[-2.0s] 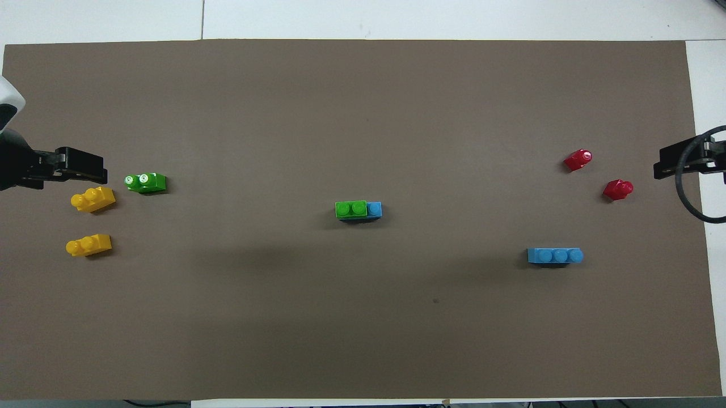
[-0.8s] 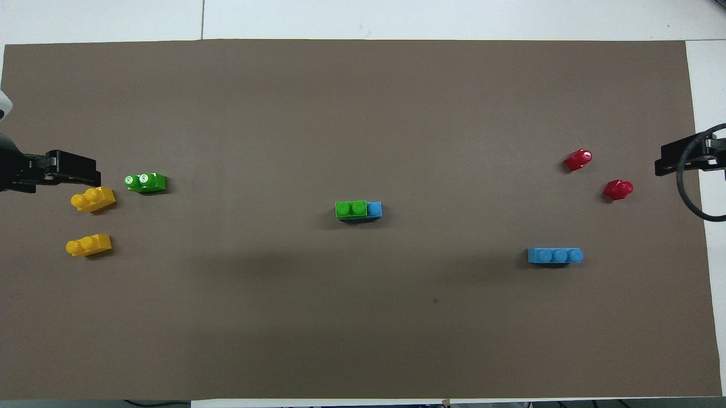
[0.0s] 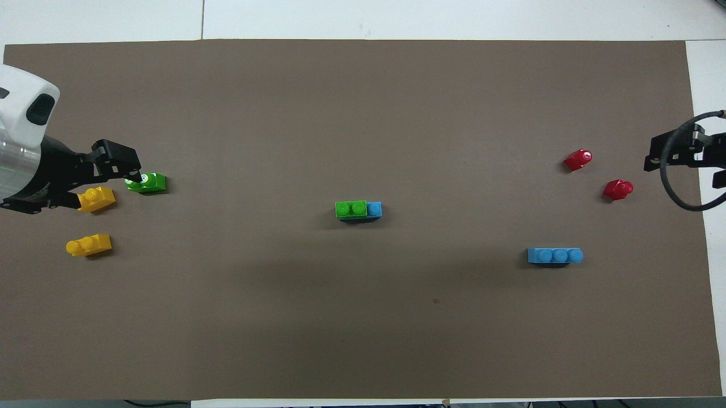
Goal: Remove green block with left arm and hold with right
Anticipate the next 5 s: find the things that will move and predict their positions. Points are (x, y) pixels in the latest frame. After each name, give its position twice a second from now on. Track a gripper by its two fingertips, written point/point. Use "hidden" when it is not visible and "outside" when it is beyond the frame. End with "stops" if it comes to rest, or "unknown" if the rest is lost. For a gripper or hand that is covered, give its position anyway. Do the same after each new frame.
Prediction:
robot's left gripper: (151, 173)/(99, 207) (191, 159)/(164, 208) (222, 154)/(211, 203) (270, 143)/(267, 190) (293, 147)/(295, 192) (326, 173)/(330, 216) (327, 179)/(332, 221) (336, 184)/(342, 225) (342, 192)/(349, 232) stops
robot's right gripper: (697, 185)/(637, 156) (607, 201)/(576, 147) (503, 212)/(486, 160) (439, 222)/(429, 175) (411, 218)/(405, 173) (403, 224)/(398, 182) (393, 221)/(389, 181) (384, 226)/(379, 187) (372, 230)/(366, 191) (373, 228)/(369, 190) (372, 220)/(369, 198)

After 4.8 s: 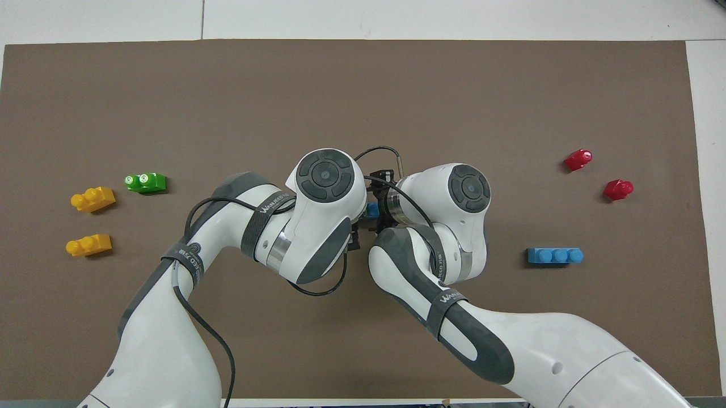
green two-stud block: hidden hidden hidden (351, 207) (334, 210) (262, 231) (186, 250) (135, 262) (143, 261) stops
long blue block: (360, 211) (358, 208) (358, 205) (357, 205) (355, 204) (383, 172) (453, 164) (521, 178) (528, 192) (535, 202) (535, 202)
robot's left gripper: (343, 193)/(351, 234) (343, 193)/(351, 234) (345, 196)/(350, 227) (343, 199)/(345, 215) (310, 205)/(309, 222) (242, 224)/(233, 240) (165, 239)/(149, 248) (141, 248)/(125, 251) (153, 250)/(138, 252) (164, 250)/(127, 255) (153, 234)/(110, 240)
robot's right gripper: (374, 226)/(369, 191) (371, 215)/(370, 201) (369, 213)/(369, 199) (368, 215)/(367, 201) (367, 209)/(367, 195) (393, 172)/(391, 157) (484, 157)/(482, 141) (528, 187)/(525, 172) (530, 208)/(528, 194) (544, 209)/(542, 195) (542, 210)/(540, 196)

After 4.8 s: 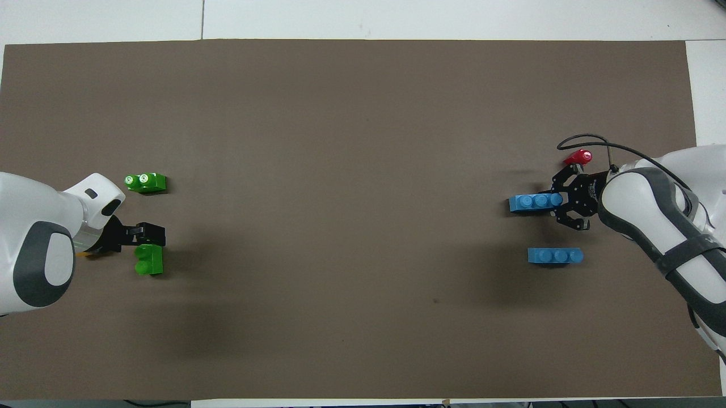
robot's left gripper: (160, 241)/(119, 247) (131, 217)/(85, 224) (101, 199)/(49, 206) (90, 185)/(36, 192) (107, 198)/(52, 203) (101, 197)/(46, 202) (100, 196)/(44, 201) (101, 195)/(41, 196) (105, 194)/(44, 194) (97, 194)/(35, 195) (94, 194)/(31, 195)
robot's right gripper: (543, 209)/(541, 195) (538, 211)/(536, 195) (546, 211)/(539, 171) (583, 183)/(572, 138) (638, 163)/(608, 120) (687, 171)/(636, 145) (712, 180)/(652, 169) (700, 180)/(639, 176) (708, 177)/(647, 172) (709, 177)/(646, 173) (720, 180)/(657, 174)

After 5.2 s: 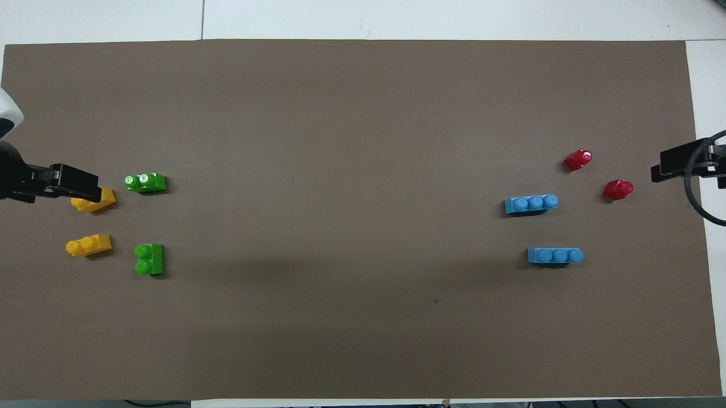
robot's left gripper: (93, 194)/(31, 195) (93, 194)/(31, 195) (88, 190)/(24, 191) (83, 179)/(18, 180) stops

